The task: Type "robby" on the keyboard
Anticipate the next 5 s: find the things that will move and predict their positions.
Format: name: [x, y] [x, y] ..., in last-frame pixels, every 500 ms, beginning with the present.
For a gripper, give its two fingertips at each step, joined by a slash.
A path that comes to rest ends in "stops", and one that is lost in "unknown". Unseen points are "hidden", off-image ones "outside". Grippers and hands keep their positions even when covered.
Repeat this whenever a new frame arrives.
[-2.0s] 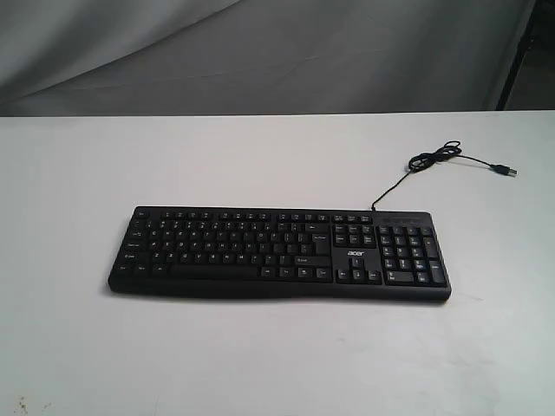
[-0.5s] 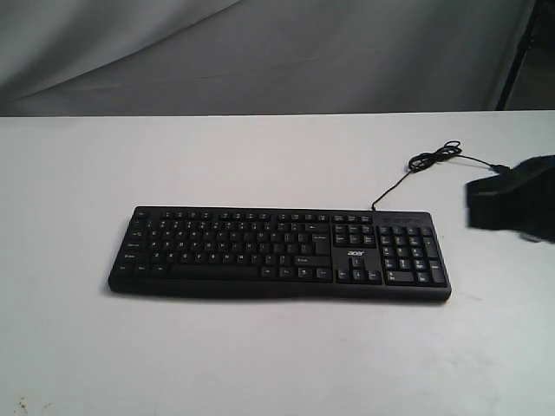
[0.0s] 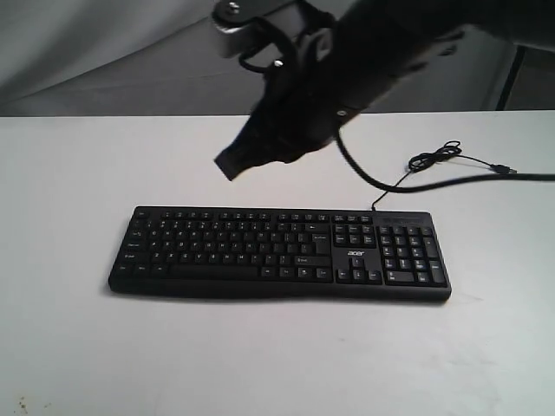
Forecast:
robot's right gripper: [249, 157]/[249, 157] [178, 212]/[178, 212] [178, 219]/[178, 219] [188, 226]/[188, 226] [189, 227]/[189, 227] [190, 230]/[190, 230] [203, 210]/[203, 210] [254, 222]/[254, 222] [257, 230]/[257, 230] [261, 228]/[261, 228] [261, 232]/[261, 232]

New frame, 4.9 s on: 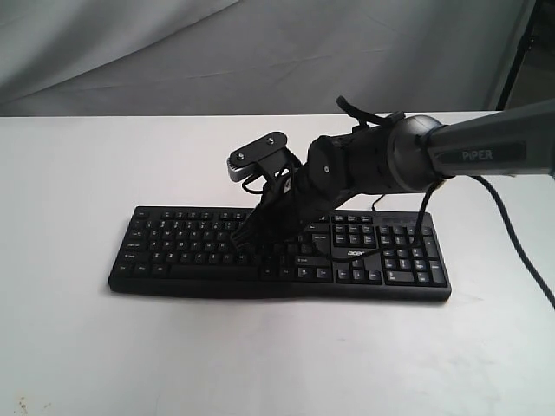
robot's right gripper: [261, 232]/[261, 232] [261, 235]/[261, 235] [255, 214]/[255, 214] [210, 250]/[210, 250] [207, 251]/[207, 251] [209, 257]/[209, 257] [209, 256]/[209, 256] [219, 212]/[219, 212] [221, 228]/[221, 228] [217, 227]/[217, 227] [216, 232]/[216, 232]

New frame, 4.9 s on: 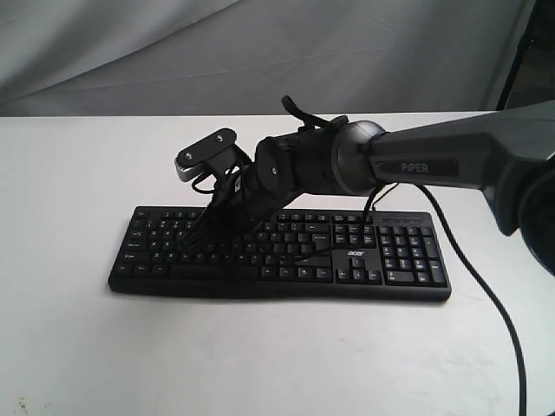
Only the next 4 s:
robot's right gripper: [215, 230]/[215, 230] [216, 233]/[216, 233] [292, 197]/[292, 197] [407, 260]/[407, 260] [545, 243]/[545, 243] outside outside stops

